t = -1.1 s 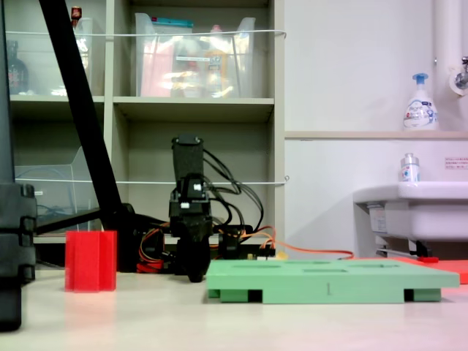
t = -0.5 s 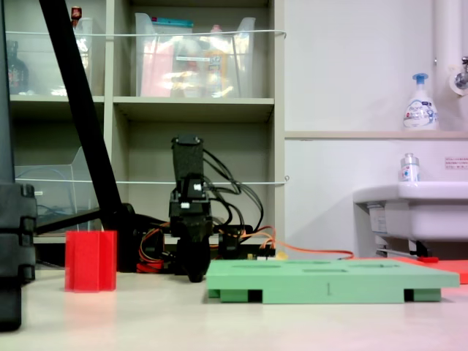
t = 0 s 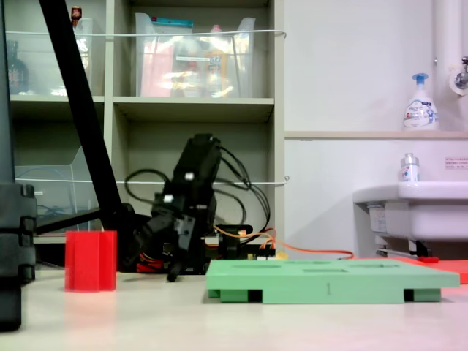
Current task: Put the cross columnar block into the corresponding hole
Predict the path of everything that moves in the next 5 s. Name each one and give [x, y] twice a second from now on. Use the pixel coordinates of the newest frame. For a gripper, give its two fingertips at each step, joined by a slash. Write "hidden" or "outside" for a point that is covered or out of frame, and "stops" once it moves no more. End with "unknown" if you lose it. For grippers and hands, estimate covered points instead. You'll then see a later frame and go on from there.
red cross-shaped block: [91, 261] [91, 261] [91, 261] [91, 261] [91, 261] [94, 259] [155, 222] [281, 213] [339, 226] [365, 235] [373, 244]
black robot gripper: [127, 265]/[171, 280] [108, 226]/[161, 238] [68, 218]/[138, 236] [42, 225]/[123, 246] [46, 247]/[124, 260] [59, 247]/[124, 249] [131, 207]/[187, 217] [254, 204]/[311, 204] [310, 219]/[367, 214] [334, 231]/[391, 221] [342, 242]/[399, 231]

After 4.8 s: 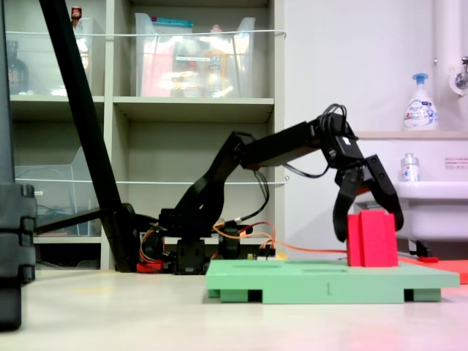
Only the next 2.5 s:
red cross-shaped block: [372, 242] [374, 246] [374, 256] [374, 261] stops
black robot gripper: [341, 241]/[398, 230] [343, 244]/[401, 233] [329, 163]/[353, 158] [297, 145]/[301, 143] [238, 220]/[242, 220] [191, 281]/[195, 281]

